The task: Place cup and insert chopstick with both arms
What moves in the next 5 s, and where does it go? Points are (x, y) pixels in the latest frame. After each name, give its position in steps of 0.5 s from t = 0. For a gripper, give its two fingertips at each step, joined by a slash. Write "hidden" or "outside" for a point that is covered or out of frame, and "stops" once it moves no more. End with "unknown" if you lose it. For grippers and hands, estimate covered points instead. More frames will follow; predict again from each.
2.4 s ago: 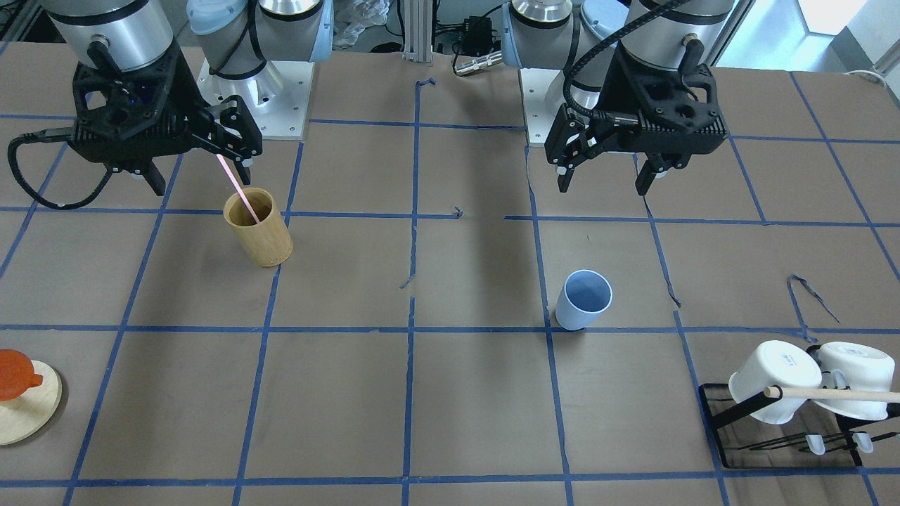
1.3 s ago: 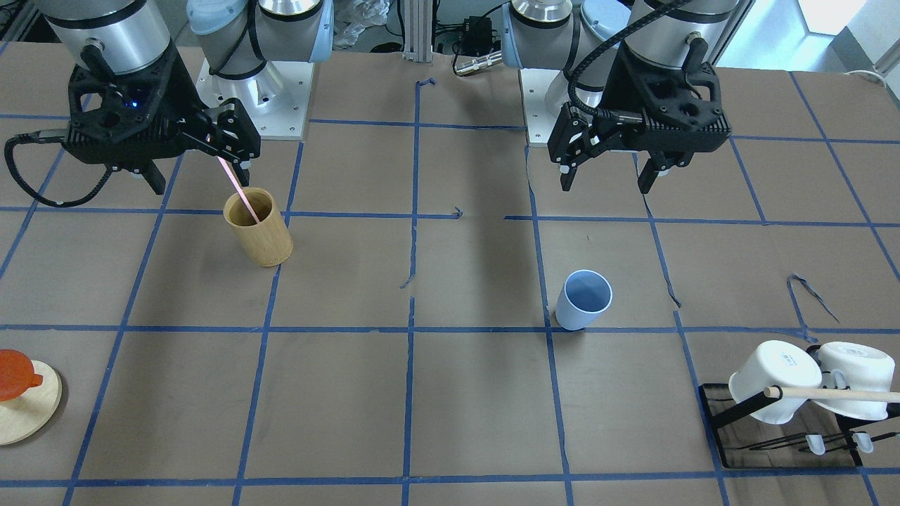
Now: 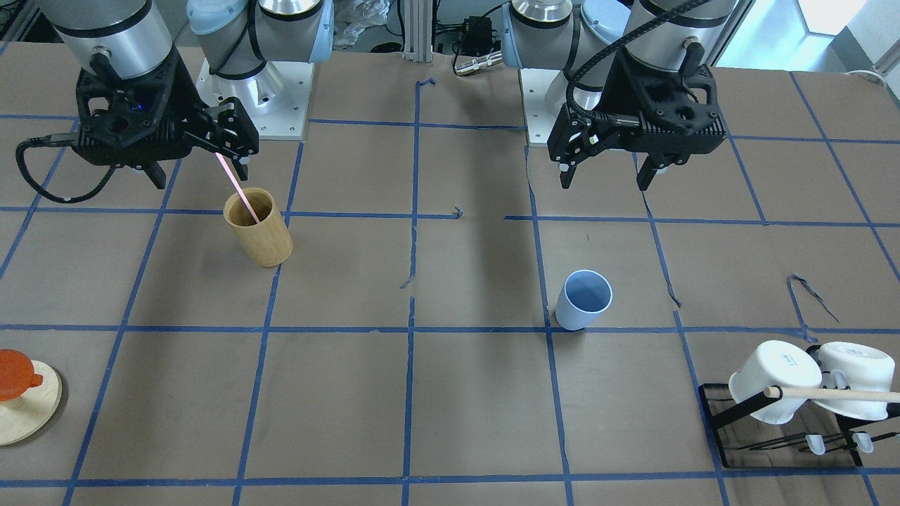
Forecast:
light blue cup: (582, 299) (582, 299) (582, 299) (582, 299) (582, 299) (583, 302) (566, 306) (503, 316) (454, 331) (415, 349) (397, 357)
robot's left gripper: (636, 186)/(567, 184) (638, 187)/(568, 186) (624, 222)/(559, 220) (596, 283)/(539, 281) (585, 293)/(537, 291) (572, 297)/(552, 297) (565, 304)/(562, 304) (502, 309)/(500, 310) (415, 329)/(411, 329) (382, 345)/(378, 345) (402, 354)/(355, 353)
robot's right gripper: (243, 178)/(166, 184) (241, 178)/(165, 185) (241, 176)/(166, 183) (241, 179)/(165, 186) (241, 169)/(170, 182) (244, 155)/(185, 177) (248, 154)/(194, 177) (250, 156)/(201, 177) (236, 165)/(213, 174) (222, 170)/(217, 172) (230, 171)/(225, 173)

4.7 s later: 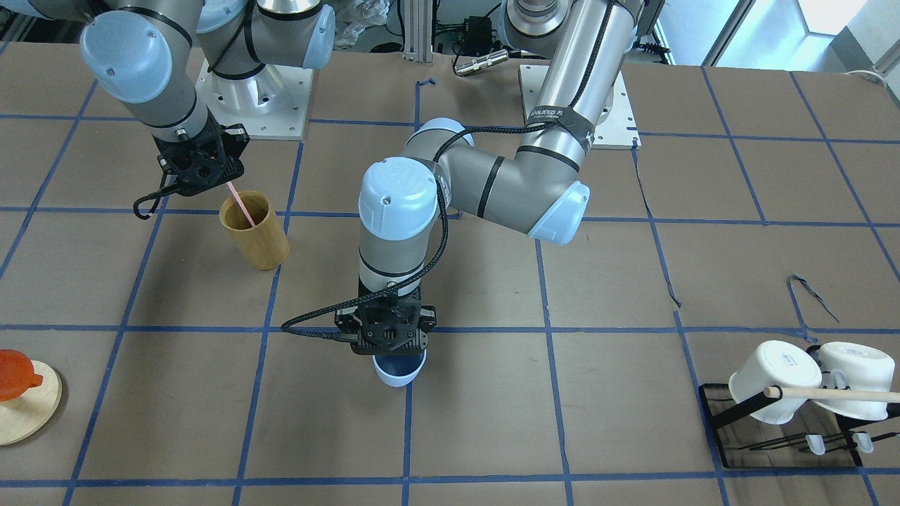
pink chopstick: (242, 205) (237, 200) (233, 194) (229, 192) (229, 212) (229, 231) (319, 286) (380, 304) (395, 308) (390, 313) (390, 322)
tan bamboo cup: (255, 231) (265, 235) (276, 239) (285, 243) stops
robot's left gripper: (390, 348)/(369, 348) (419, 360)/(355, 361) (467, 307)/(396, 307) (511, 203)/(444, 202) (582, 167)/(517, 163) (634, 163)/(567, 158) (641, 164)/(574, 160) stops
robot's right gripper: (225, 171)/(221, 172) (226, 170)/(222, 171) (208, 158)/(203, 160) (199, 136)/(194, 138) (182, 122)/(177, 124) (191, 166)/(185, 168) (301, 232)/(295, 233) (379, 242)/(374, 243) (381, 252)/(375, 254) (379, 258)/(374, 259) (385, 262)/(373, 264)

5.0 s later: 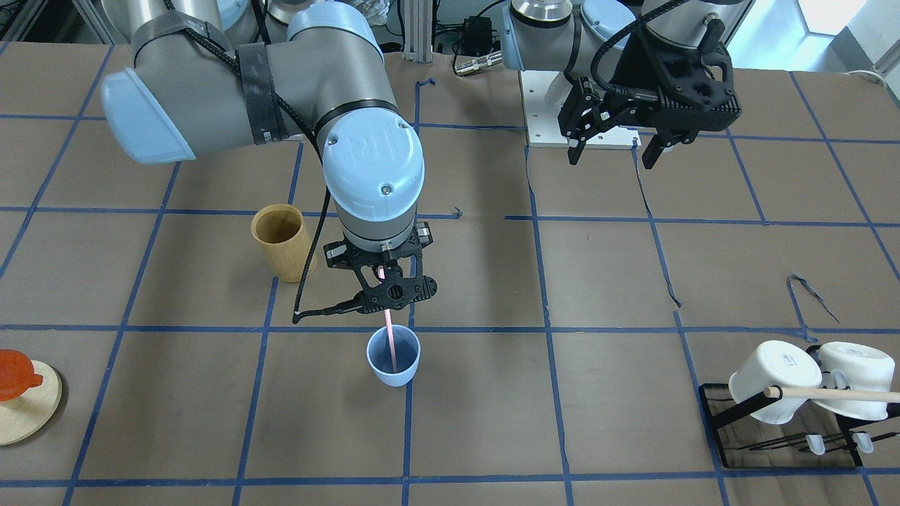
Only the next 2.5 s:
robot's right gripper: (385, 262)/(373, 264) (394, 267)/(366, 274) (313, 251)/(237, 270) (233, 178)/(148, 191) (235, 188)/(151, 200) (230, 182)/(145, 189)

